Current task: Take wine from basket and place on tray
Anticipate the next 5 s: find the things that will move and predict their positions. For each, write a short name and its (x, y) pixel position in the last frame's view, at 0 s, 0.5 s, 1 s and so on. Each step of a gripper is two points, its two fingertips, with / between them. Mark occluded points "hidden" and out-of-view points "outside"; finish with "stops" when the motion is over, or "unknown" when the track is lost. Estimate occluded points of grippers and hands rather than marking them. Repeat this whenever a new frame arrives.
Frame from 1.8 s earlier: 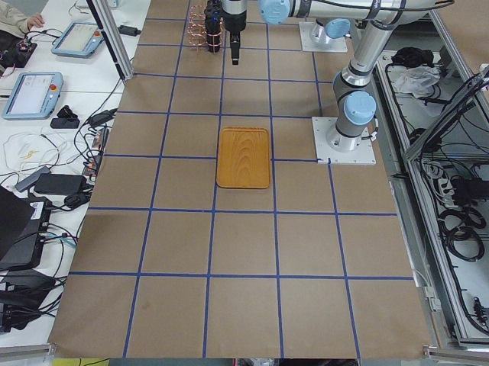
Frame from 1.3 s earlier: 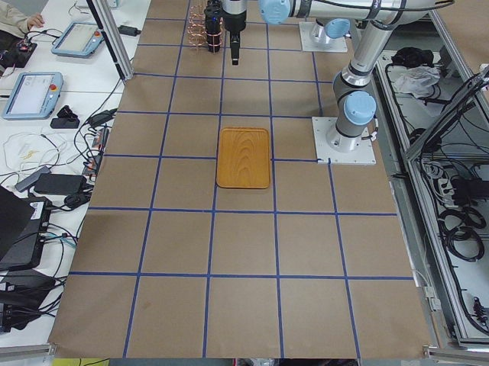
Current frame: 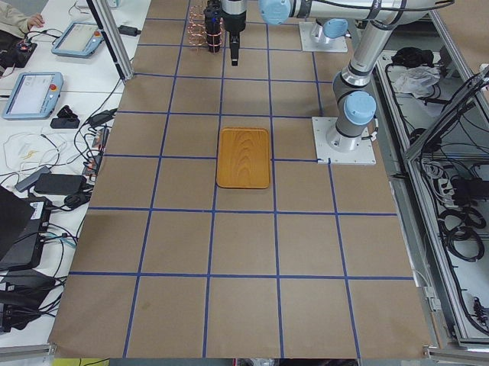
robot's left gripper: (235, 65)/(235, 50) (235, 67)/(234, 52) (235, 78)/(234, 62) (236, 89)/(234, 74) (235, 95)/(232, 80) (235, 101)/(231, 85) (233, 99)/(229, 83) (235, 100)/(230, 84) (235, 103)/(231, 87) (236, 108)/(232, 91) (237, 115)/(233, 98)
robot's right gripper: outside outside outside outside outside outside outside outside outside (238, 9)/(240, 5) (239, 37)/(242, 33)

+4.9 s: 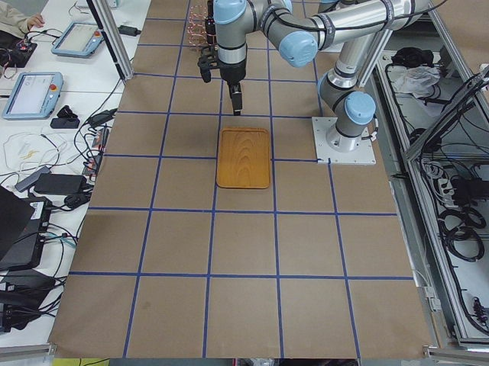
robot's left gripper: (237, 115)/(233, 97) (237, 116)/(233, 98) (238, 116)/(233, 98) (238, 116)/(233, 98) (238, 116)/(233, 98) (238, 115)/(235, 97) (232, 93)/(232, 77) (234, 65)/(234, 50) (231, 64)/(231, 49) (230, 76)/(230, 62) (228, 79)/(228, 68)
robot's right gripper: (239, 31)/(242, 27) (236, 50)/(240, 46) (232, 59)/(236, 56) (230, 62)/(235, 59) (228, 63)/(236, 57) (219, 51)/(233, 44) (223, 24)/(233, 14) outside outside outside outside

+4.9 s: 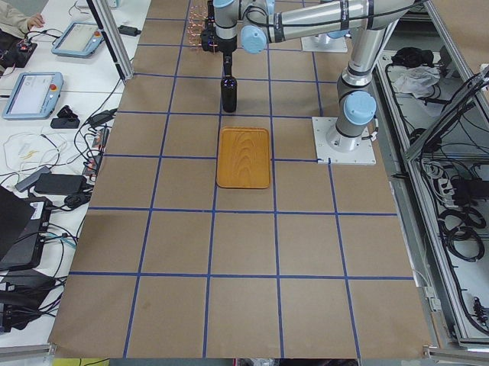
dark wine bottle: (228, 91) (228, 91) (228, 91) (228, 91) (228, 89) (227, 89) (224, 94) (228, 106) (237, 124) (241, 134) (241, 139)
robot's left gripper: (228, 79)/(228, 65) (228, 79)/(228, 69) (229, 79)/(229, 69) (231, 79)/(231, 69) (230, 78)/(231, 70) (229, 75)/(230, 69) (226, 77)/(227, 72) (229, 89)/(230, 83) (240, 110)/(241, 104) (244, 128)/(245, 122) (242, 129)/(243, 123)

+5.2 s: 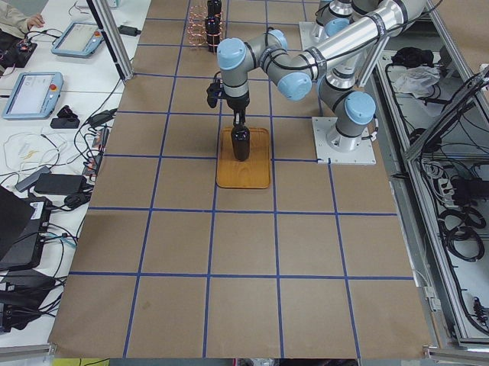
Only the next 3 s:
robot's left gripper: (242, 129)/(243, 122) (242, 130)/(242, 123) (242, 127)/(242, 111) (236, 96)/(234, 79) (231, 70)/(231, 54) (236, 56)/(238, 41) (241, 53)/(243, 38)

